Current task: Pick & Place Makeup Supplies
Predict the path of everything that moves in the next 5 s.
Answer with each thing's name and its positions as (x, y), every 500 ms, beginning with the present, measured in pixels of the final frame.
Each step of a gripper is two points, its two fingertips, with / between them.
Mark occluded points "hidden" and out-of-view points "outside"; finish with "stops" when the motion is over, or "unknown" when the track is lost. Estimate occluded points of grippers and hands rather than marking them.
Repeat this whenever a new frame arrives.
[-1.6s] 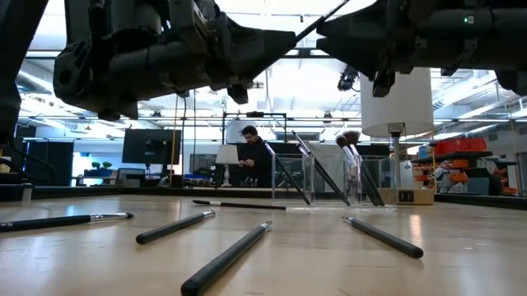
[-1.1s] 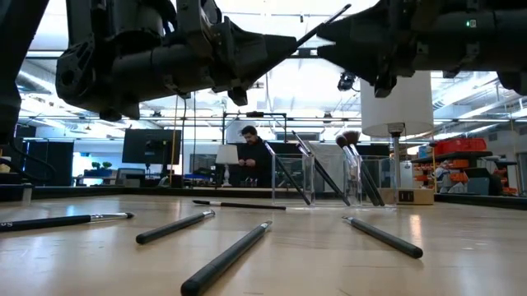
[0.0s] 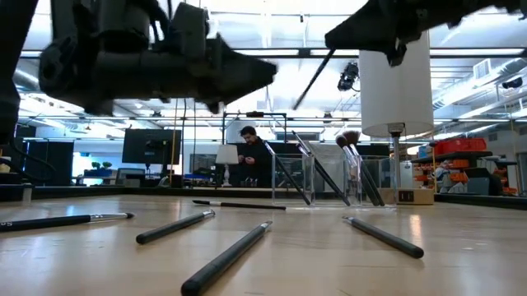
thin black makeup brush: (324, 65) (311, 102) (300, 136) (295, 153) (287, 168) stops
robot's left gripper: (273, 77)/(275, 68) (226, 123)/(232, 121) (225, 130)/(231, 129) stops
robot's right gripper: (327, 44)/(327, 44) (301, 83)/(301, 83) (291, 118)/(291, 119) (288, 138)/(288, 139) (277, 150)/(279, 153) (274, 118)/(278, 126) (312, 82)/(314, 87) (438, 85)/(436, 86) outside outside outside

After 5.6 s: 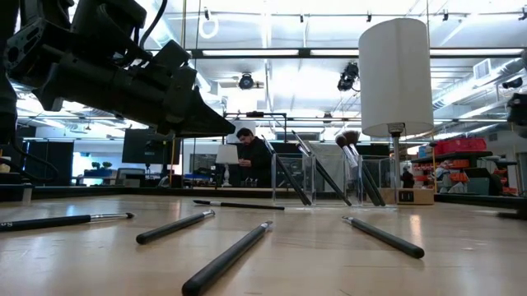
fine-tipped black makeup brush: (517, 216) (496, 216) (492, 216) (492, 216) (492, 216) (491, 216) (483, 216) (477, 216) (480, 215) (484, 187) (481, 132)
robot's left gripper: (229, 132)/(234, 129) (229, 131)/(234, 129) (229, 131)/(234, 129) (229, 131)/(234, 129) (229, 132)/(234, 129) (230, 132)/(235, 129) (230, 132)/(235, 129) (230, 132)/(235, 129) (230, 131)/(236, 128) (273, 102)/(277, 97) (333, 88)/(337, 85)
robot's right gripper: (524, 219)/outside (485, 222)/(490, 221) (472, 223)/(473, 222) (485, 227)/(485, 225) (505, 228)/(503, 225) (499, 223)/(498, 222) (483, 221)/(483, 221) (470, 221)/(470, 220) (478, 221)/(478, 221) (474, 191)/(474, 191) (474, 70)/(473, 71)

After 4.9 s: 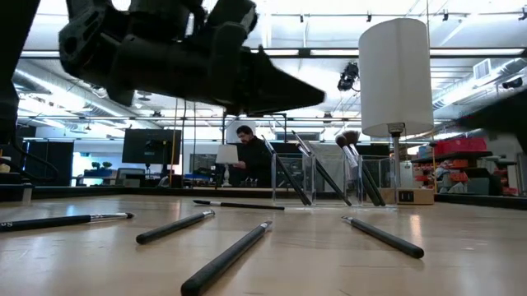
fine-tipped black makeup brush: (481, 132) hidden hidden hidden hidden hidden hidden (363, 64) (342, 112) (335, 133) (334, 155)
robot's left gripper: (320, 98)/(324, 95) outside outside outside outside outside outside (353, 26)/(353, 25) (343, 75)/(344, 74) (338, 100)/(338, 99) (338, 124)/(339, 124)
robot's right gripper: (464, 117)/(464, 118) outside outside outside outside outside (435, 23)/(427, 37) (446, 82)/(442, 91) (436, 94)/(434, 102) stops

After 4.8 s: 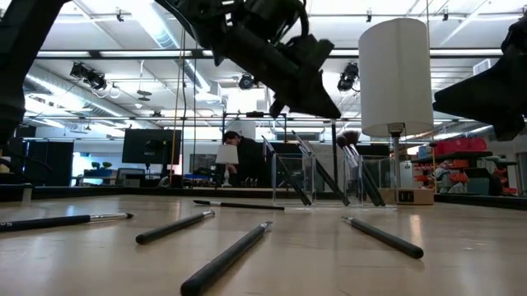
fine-tipped black makeup brush: (334, 148) (334, 164) stops
robot's left gripper: (337, 114)/(338, 113) (337, 128)/(338, 127) (330, 133)/(334, 131) (320, 137)/(328, 134) (307, 85)/(315, 82) (228, 85)/(234, 87) (134, 76)/(143, 75) (82, 113)/(97, 111) (59, 197)/(67, 199) (76, 232)/(75, 241) (69, 239)/(69, 239)
robot's right gripper: (436, 97)/(434, 105) (437, 96)/(435, 104) (437, 96)/(435, 105) (437, 97)/(435, 105) (437, 98)/(435, 106) (437, 102)/(435, 109) (438, 108)/(436, 115) stops

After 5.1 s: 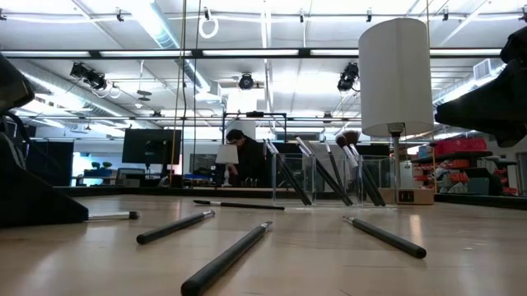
black makeup brush with white lettering: (58, 220) (66, 213) (110, 187) (195, 140) (254, 55) (283, 28) (291, 38) (309, 52) (364, 78) (378, 114) (378, 159)
robot's left gripper: (70, 238)/(70, 238) (103, 208)/(104, 209) (159, 186)/(160, 186) (258, 126)/(260, 125) (318, 12)/(319, 9) (318, 11)/(319, 8) (318, 12)/(319, 8) (302, 27)/(310, 11) (240, 52)/(251, 37) (238, 62)/(248, 50) (238, 63)/(248, 51)
robot's right gripper: (438, 110)/(436, 117) (440, 87)/(436, 96) (445, 84)/(439, 94) (412, 92)/(404, 104) (382, 58)/(370, 77) (332, 13)/(325, 37) (333, 1)/(329, 15) (343, 38)/(343, 39) (381, 50)/(381, 51) (379, 102)/(379, 102) (374, 135)/(374, 135)

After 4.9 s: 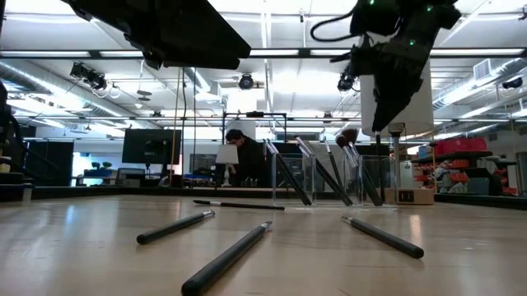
black makeup brush with white lettering: (380, 157) (370, 167) stops
black makeup brush with silver ferrule: (384, 237) (384, 237) (384, 237) (384, 237) (384, 237) (384, 237) (384, 237) (409, 235) (441, 234) (447, 226) (456, 222)
robot's left gripper: (238, 63)/(248, 51) (238, 63)/(248, 51) (237, 64)/(247, 52) (237, 65)/(247, 54) (218, 95)/(230, 86) (223, 102)/(236, 93) (222, 124)/(235, 117) (221, 132)/(233, 126) stops
robot's right gripper: (376, 130)/(376, 130) (362, 137)/(363, 138) (350, 131)/(351, 135) (354, 85)/(354, 91) (375, 74)/(369, 86) (369, 124)/(365, 142) (333, 175)/(344, 183) (353, 222)/(363, 220) (356, 232)/(356, 224) (346, 207)/(344, 201) (394, 175)/(396, 167)

